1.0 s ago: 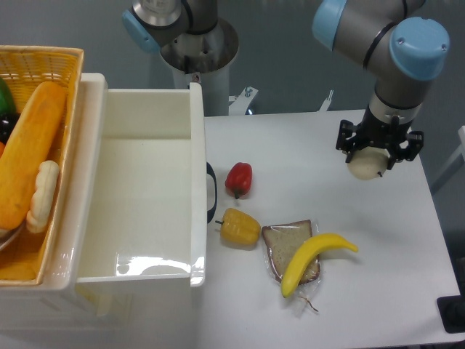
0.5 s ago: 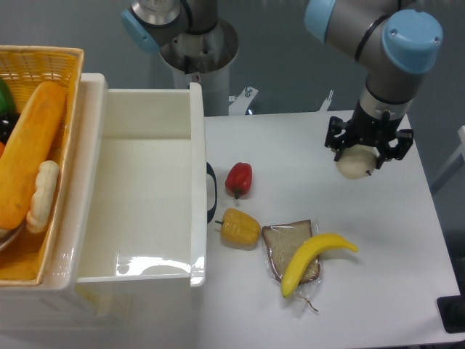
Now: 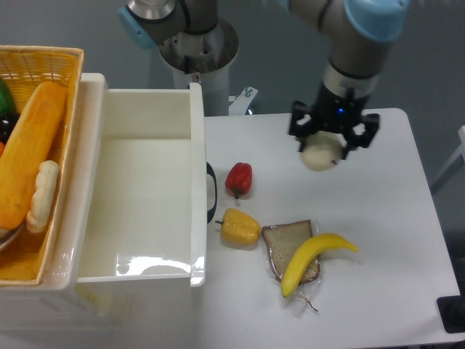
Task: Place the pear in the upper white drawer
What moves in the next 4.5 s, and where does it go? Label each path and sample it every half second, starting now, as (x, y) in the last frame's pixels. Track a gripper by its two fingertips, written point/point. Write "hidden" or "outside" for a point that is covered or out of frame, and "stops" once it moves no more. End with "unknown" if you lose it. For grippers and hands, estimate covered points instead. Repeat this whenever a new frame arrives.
pale pear: (321, 152) (255, 141) (208, 160) (161, 178) (141, 192) (143, 212) (145, 223) (146, 215) stops
gripper: (322, 152)/(322, 152) (257, 143)/(257, 143) (184, 141)/(184, 141) (163, 177)/(162, 177) (149, 201)/(133, 194) (162, 204)/(120, 183) (164, 202)/(119, 181) (222, 170)/(172, 156) (342, 146)/(291, 144) (398, 159)/(351, 150)

